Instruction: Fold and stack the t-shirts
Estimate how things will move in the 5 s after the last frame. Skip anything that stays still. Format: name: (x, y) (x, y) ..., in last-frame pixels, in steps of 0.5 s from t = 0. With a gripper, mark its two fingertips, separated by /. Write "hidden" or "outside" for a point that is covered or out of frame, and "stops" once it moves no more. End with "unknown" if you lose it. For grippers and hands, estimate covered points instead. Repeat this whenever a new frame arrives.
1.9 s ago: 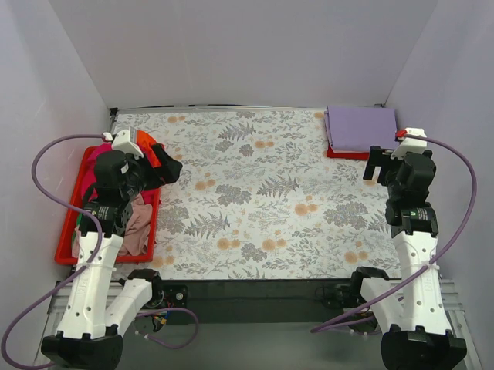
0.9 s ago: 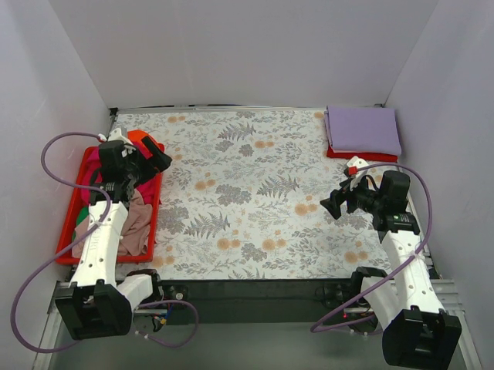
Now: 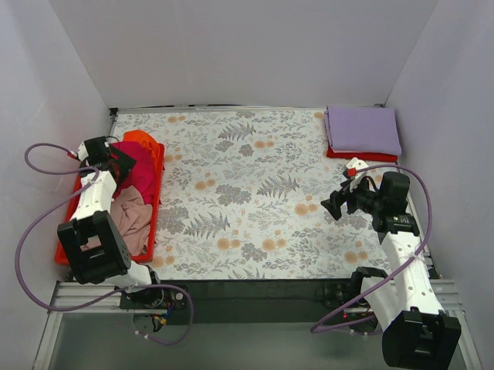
magenta t-shirt: (120, 173) (122, 173) (123, 147) (186, 113) (281, 141) (266, 195) stops
robot's left gripper: (119, 184)/(131, 166) (123, 164)/(125, 163) (110, 102)/(111, 101) (176, 48)/(178, 47) (266, 100)/(267, 99) (228, 185)/(235, 181) (236, 193)/(247, 193) (250, 234)/(262, 237) (257, 234)/(264, 236) (248, 208)/(250, 208) (228, 182)/(229, 181)
robot's right gripper: (322, 201)/(340, 184) (322, 200)/(341, 184) (322, 201)/(341, 185) (322, 201)/(341, 185) (325, 199)/(344, 184) (325, 200)/(344, 184) (314, 215)/(326, 197) (313, 217)/(324, 200) (313, 217)/(324, 201) (300, 222)/(307, 207) (295, 209)/(302, 192)

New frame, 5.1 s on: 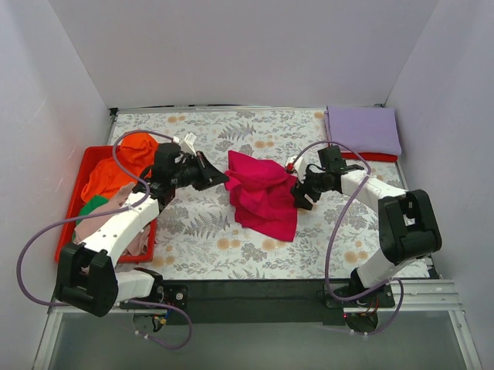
magenta t-shirt: (263, 194) (262, 190) (260, 179) (258, 172) (259, 198) (260, 207) (264, 208) (266, 209) (268, 209) (284, 215) (301, 238)
robot's left gripper: (228, 178)/(229, 177) (214, 162)/(215, 162) (179, 98)/(180, 97) (167, 142)/(169, 142) (175, 166)/(177, 166) (174, 201)/(191, 195) (210, 223)/(220, 221) (234, 249)/(249, 253) (238, 248)/(251, 254) (237, 250)/(239, 251) (233, 299)/(235, 299)
robot's right gripper: (294, 205)/(300, 190) (297, 189)/(297, 189) (350, 101)/(350, 101) (395, 145)/(395, 145) (363, 196)/(363, 196) (355, 244)/(361, 225) (330, 192)/(337, 181) (335, 201)/(346, 194) (332, 202)/(339, 198) (337, 199)/(337, 199) (392, 221)/(392, 221)

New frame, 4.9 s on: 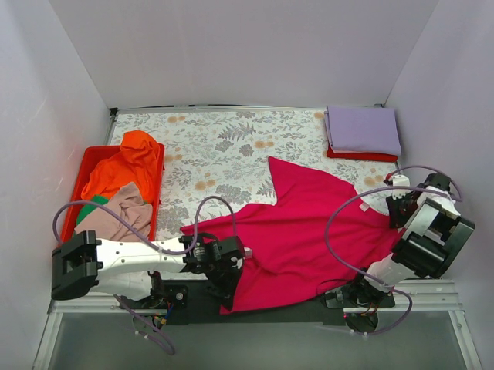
robot's left gripper: (229, 308)/(232, 309) (221, 263)/(247, 267) (210, 214)/(236, 211) (204, 219)/(229, 215) (204, 219)/(228, 214) (202, 223)/(226, 217) (193, 220)/(213, 211) (189, 222)/(205, 215) (180, 229)/(192, 221) (181, 235)/(187, 230) (177, 238)/(187, 230)
robot's right gripper: (391, 226)/(394, 225) (344, 192)/(351, 184) (292, 151)/(297, 144) (276, 159)/(281, 154) (270, 161)/(275, 155) (270, 158)/(270, 158) (293, 149)/(293, 149) (311, 142)/(311, 142) stops

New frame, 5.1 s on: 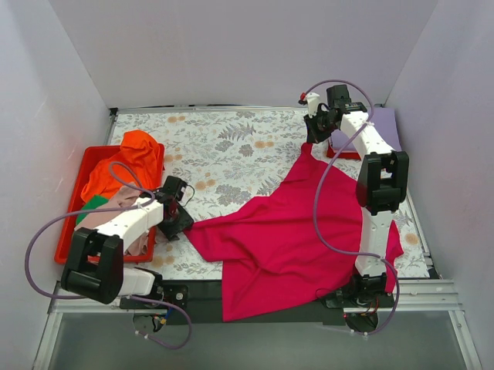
magenta t-shirt: (301, 239) (300, 238) (300, 238) (299, 235) (298, 235) (296, 233) (283, 203) (286, 140) (301, 145) (314, 199) (281, 222)
robot's left gripper: (177, 237)/(187, 229) (175, 229)/(186, 222) (180, 224)/(182, 223) (190, 190)/(192, 189) (200, 204)/(201, 203) (201, 199)/(203, 199) (180, 145)/(182, 144) (145, 116)/(147, 116) (102, 104)/(105, 104) (161, 141)/(163, 141) (190, 167)/(192, 166)
robot's right gripper: (308, 142)/(308, 142) (308, 143)/(308, 143) (308, 142)/(308, 142) (303, 133)/(303, 133) (295, 137)/(295, 137) (305, 141)/(305, 141) (327, 87)/(327, 87) (424, 22)/(424, 22) outside (415, 46)/(415, 46) (333, 115)/(333, 115)

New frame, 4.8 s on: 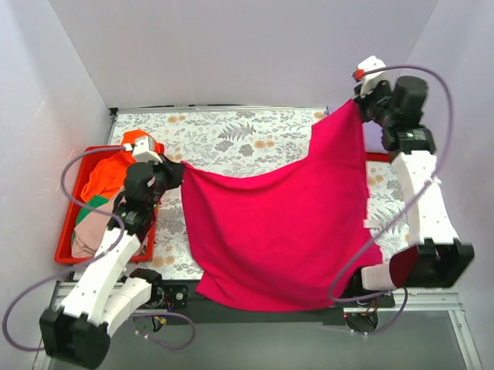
magenta t-shirt: (283, 227) (276, 213) (268, 197) (266, 198) (260, 192) (256, 187) (255, 188) (253, 189) (254, 188) (266, 167) (308, 145)
robot's left gripper: (181, 164)/(182, 163) (184, 163)/(185, 162) (173, 142)/(175, 142) (170, 145)/(172, 145) (169, 140)/(170, 139) (167, 132)/(168, 131) (169, 131)/(170, 131) (173, 136)/(175, 136) (175, 128)/(177, 128) (175, 121)/(176, 121) (150, 91)/(152, 91)
robot's right gripper: (354, 97)/(354, 97) (329, 112)/(329, 112) (329, 95)/(329, 95) (321, 100)/(321, 100) (316, 98)/(316, 98) (317, 90)/(317, 90) (312, 107)/(312, 107) (312, 108)/(312, 108) (309, 115)/(309, 115) (319, 94)/(319, 94) (408, 41)/(408, 41)

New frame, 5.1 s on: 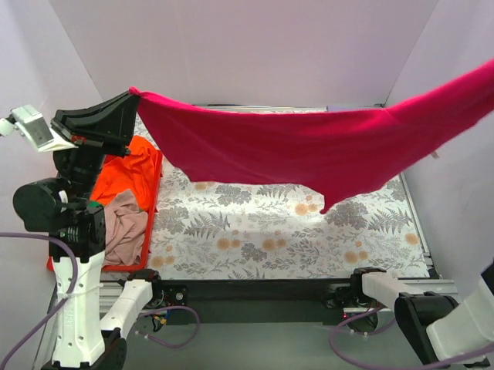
magenta t-shirt: (320, 141) (306, 193) (282, 202) (277, 192) (273, 189) (272, 190) (272, 191) (272, 194) (272, 200) (272, 202) (272, 206)
robot's left gripper: (134, 87)/(136, 88) (166, 113)/(168, 114) (188, 147)/(189, 146) (178, 140)/(179, 139) (177, 140)/(178, 139) (177, 140)/(178, 139) (177, 141)/(178, 140) (177, 147)/(178, 147) (176, 149)/(177, 148) (175, 152)/(176, 152) (176, 162)/(177, 162)
robot's right gripper: outside (453, 25)/(453, 25) (359, 97)/(359, 97) (347, 91)/(347, 91) (344, 93)/(344, 93) (342, 96)/(342, 96) (341, 105)/(341, 105) (342, 115)/(342, 115) (346, 124)/(346, 124) (348, 128)/(348, 128) (352, 143)/(352, 143)

